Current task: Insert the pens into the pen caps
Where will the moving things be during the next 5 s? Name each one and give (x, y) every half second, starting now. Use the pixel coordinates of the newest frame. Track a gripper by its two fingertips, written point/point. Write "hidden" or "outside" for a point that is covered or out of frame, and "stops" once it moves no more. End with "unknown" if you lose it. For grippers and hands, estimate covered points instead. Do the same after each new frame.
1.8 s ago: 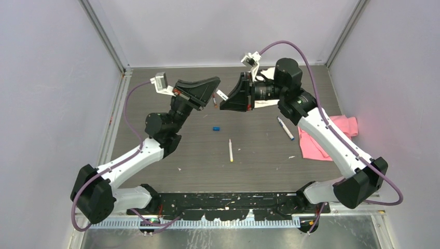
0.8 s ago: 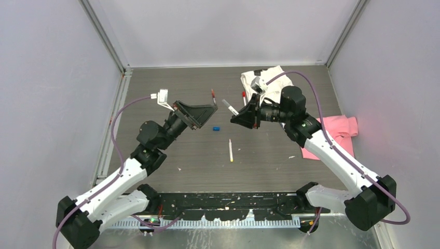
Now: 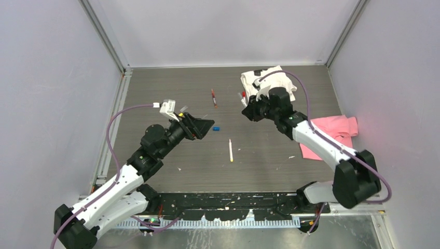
white pen with grey cap: (243, 101) (245, 97) (246, 92) (246, 96) (246, 102) stops
robot's left gripper: (201, 119)/(213, 120) (198, 118)/(210, 119) (198, 120)/(212, 120) (199, 120)/(211, 119) (198, 119)/(210, 118) (197, 118)/(210, 118) (198, 120)/(210, 119) (198, 120)/(209, 119) (198, 120)/(209, 119) (197, 125)/(211, 124) (195, 132)/(212, 134)
robot's right gripper: (243, 112)/(246, 111) (247, 104)/(250, 103) (248, 98)/(250, 98) (245, 101)/(249, 100) (244, 102)/(248, 101) (244, 103)/(248, 103) (245, 105)/(247, 105) (243, 102)/(248, 103) (238, 102)/(245, 102) (256, 113)/(263, 110) (270, 120)/(277, 119)

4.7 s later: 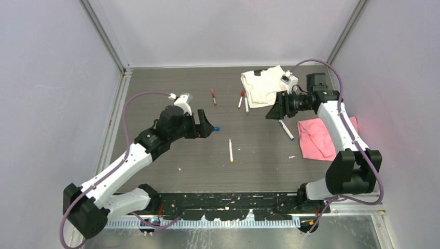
white pen with yellow end: (231, 150) (231, 150) (231, 150) (231, 150) (231, 150) (231, 150) (231, 145) (232, 133) (234, 122) (238, 115) (239, 111)
robot's left gripper: (197, 128)/(213, 127) (190, 130)/(208, 133) (179, 129)/(193, 132) (201, 132)/(213, 132) (226, 142)/(235, 142) (228, 147)/(234, 148) (230, 147)/(232, 147) (231, 139)/(233, 139) (234, 120)/(236, 119) (238, 111)/(239, 110) (237, 111)/(238, 110)
robot's right gripper: (266, 117)/(273, 115) (270, 120)/(277, 118) (271, 120)/(278, 118) (270, 122)/(277, 121) (269, 121)/(275, 121) (269, 121)/(275, 121) (269, 121)/(275, 121) (263, 127)/(269, 126) (242, 128)/(246, 129) (237, 126)/(241, 127) (235, 124)/(236, 124)

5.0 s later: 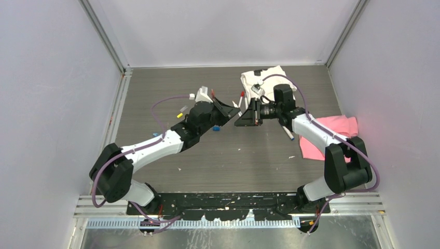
white pen with yellow end: (239, 111) (242, 114) (243, 116) (242, 118) (241, 115) (238, 110) (234, 106) (234, 108) (243, 112) (251, 113) (252, 113)
robot's left gripper: (238, 111)/(239, 110) (221, 111)/(229, 109) (231, 110)/(235, 115) (243, 111)/(244, 113) (242, 106)/(242, 107) (236, 98)/(236, 99) (234, 97)/(235, 98) (225, 98)/(228, 101) (194, 98)/(206, 97) (174, 117)/(187, 113) (173, 112)/(184, 117)
robot's right gripper: (235, 124)/(236, 124) (239, 125)/(240, 124) (247, 128)/(246, 125) (244, 132)/(243, 130) (243, 132)/(241, 125) (233, 119)/(233, 116) (230, 117)/(230, 115) (231, 117)/(231, 116) (243, 121)/(243, 121) (249, 123)/(249, 122) (249, 123)/(250, 122)

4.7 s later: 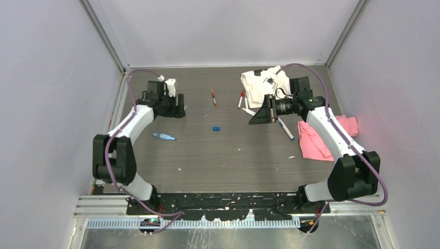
white pen with yellow end: (252, 113) (252, 113) (252, 113) (252, 114) (254, 115) (254, 126) (255, 136) (252, 139) (249, 141) (250, 143) (251, 145)
yellow pen cap: hidden hidden hidden hidden (185, 119) (210, 131) (232, 142) (236, 146) (238, 149) (239, 150) (241, 151)
robot's left gripper: (172, 113)/(185, 114) (175, 109)/(181, 113) (177, 116)/(181, 119) (180, 115)/(181, 116) (185, 120)/(185, 121) (207, 132)/(207, 132) (231, 144)/(231, 144) (236, 149)/(236, 149) (237, 151)/(237, 151) stops
robot's right gripper: (249, 123)/(250, 122) (249, 123)/(250, 123) (249, 123)/(250, 123) (249, 123)/(250, 123) (253, 125)/(254, 123) (259, 136)/(257, 133) (259, 139)/(257, 136) (257, 140)/(255, 136) (255, 141)/(252, 137) (254, 143)/(252, 140) (252, 147)/(250, 144)

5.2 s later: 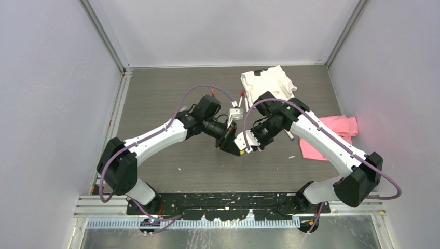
yellow pen cap: (242, 152) (242, 153) (232, 160) (215, 155) hidden hidden (209, 136) (210, 136) hidden hidden hidden
robot's left gripper: (240, 153)/(240, 154) (240, 155)/(240, 155) (242, 150)/(242, 150) (240, 129)/(241, 131) (213, 127)/(219, 131) (201, 132)/(205, 141) (207, 130)/(208, 139) (211, 134)/(211, 140) (212, 135)/(212, 139) stops

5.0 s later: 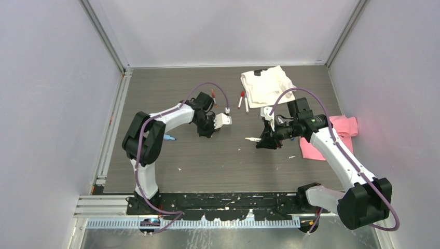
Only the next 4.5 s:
white pen with yellow end: (256, 140) (255, 130) (248, 103) (245, 90) (244, 88) stops
yellow pen cap: hidden (214, 106) (220, 85) (226, 75) (231, 72) stops
robot's left gripper: (210, 135)/(210, 136) (214, 107)/(215, 108) (220, 87)/(220, 86) (226, 70)/(226, 70) (233, 72)/(233, 71) stops
robot's right gripper: (256, 146)/(256, 143) (255, 138)/(255, 135) (242, 108)/(243, 107) (238, 96)/(240, 94) stops

